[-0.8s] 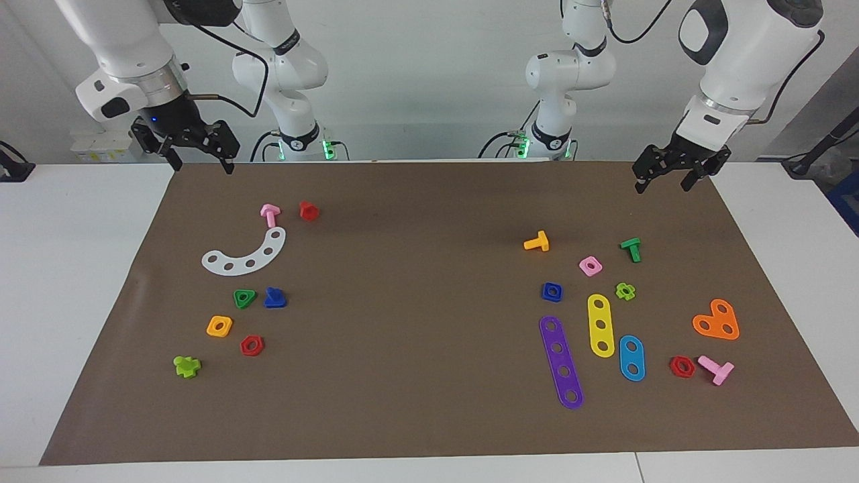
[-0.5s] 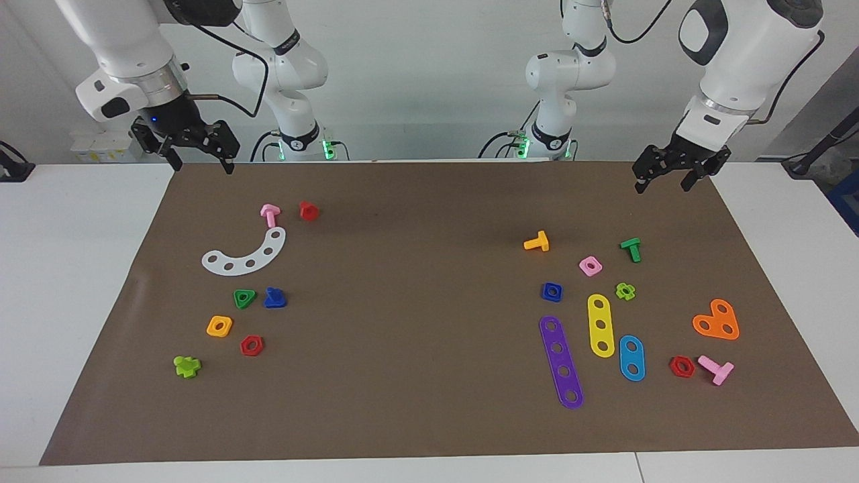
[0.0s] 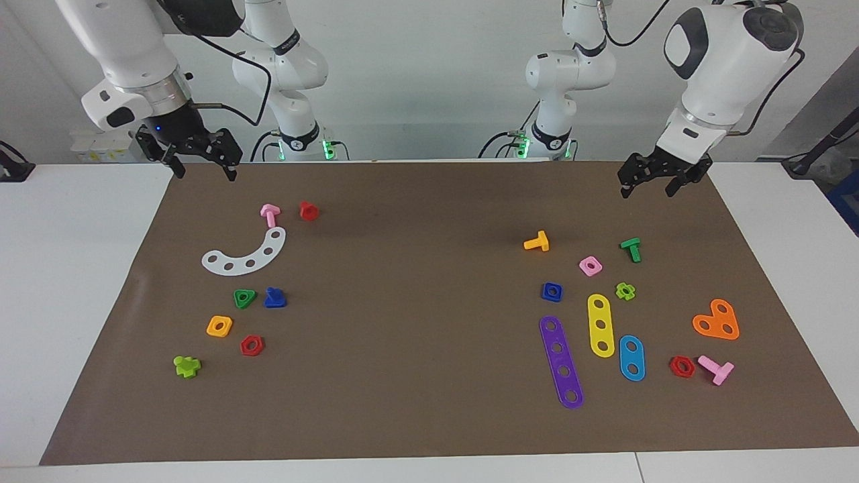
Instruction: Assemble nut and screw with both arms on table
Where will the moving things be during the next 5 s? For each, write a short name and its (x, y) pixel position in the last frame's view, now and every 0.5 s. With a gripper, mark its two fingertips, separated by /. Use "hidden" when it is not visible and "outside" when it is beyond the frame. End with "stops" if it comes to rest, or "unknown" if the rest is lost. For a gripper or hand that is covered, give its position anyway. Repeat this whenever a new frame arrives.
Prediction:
blue triangular-head screw: (275, 298) (275, 298) (275, 298) (275, 298) (275, 298) (275, 298) (277, 298) (321, 293) (414, 280) (460, 294) (461, 296)
blue square nut: (552, 291) (552, 291) (552, 291) (552, 291) (553, 292) (554, 293) (554, 293) (554, 291) (553, 286) (550, 283) (526, 283)
robot's left gripper: (630, 193)/(673, 191) (592, 236)/(631, 237) (562, 280)/(597, 289) (540, 291)/(570, 302) (542, 290)/(569, 301) (547, 291)/(563, 298) (546, 293)/(564, 297) (538, 291)/(555, 292) (545, 285)/(563, 285) (542, 284)/(560, 282) (523, 283)/(541, 280)
robot's right gripper: (183, 174)/(231, 177) (201, 229)/(248, 222) (233, 287)/(274, 276) (255, 301)/(285, 292) (264, 302)/(280, 297) (269, 300)/(278, 297) (272, 301)/(279, 299) (350, 287)/(359, 285) (409, 279)/(417, 278) (456, 293)/(464, 292) (453, 295)/(470, 293)

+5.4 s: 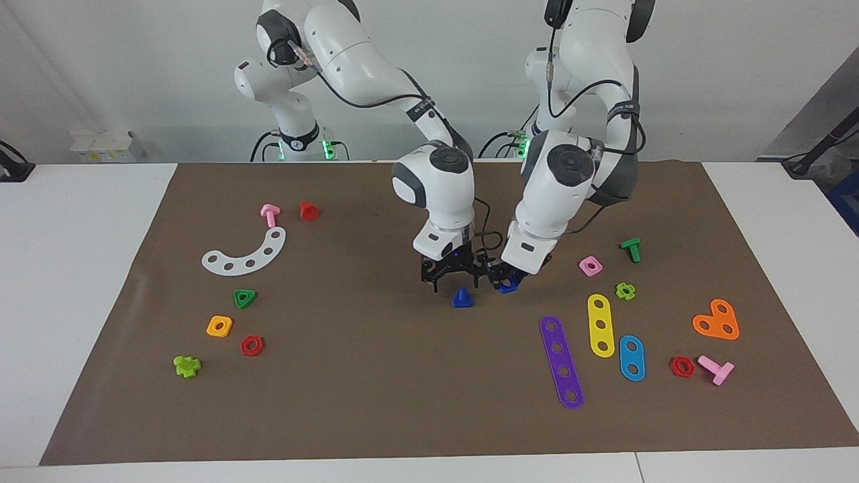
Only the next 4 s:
blue square nut: (506, 283) (483, 284) (462, 285) stops
robot's left gripper: (501, 285)/(518, 281) (470, 291)/(488, 286) (453, 289)/(470, 284) (456, 291)/(473, 286) (455, 292)/(471, 287) (457, 294)/(476, 288) (464, 294)/(499, 282) (557, 259)/(597, 251) (620, 228)/(661, 228)
robot's right gripper: (437, 291)/(474, 287) (376, 267)/(417, 265) (292, 256)/(337, 255) (215, 228)/(263, 231) (164, 180)/(214, 185) (155, 169)/(205, 174) (162, 169)/(212, 173) stops

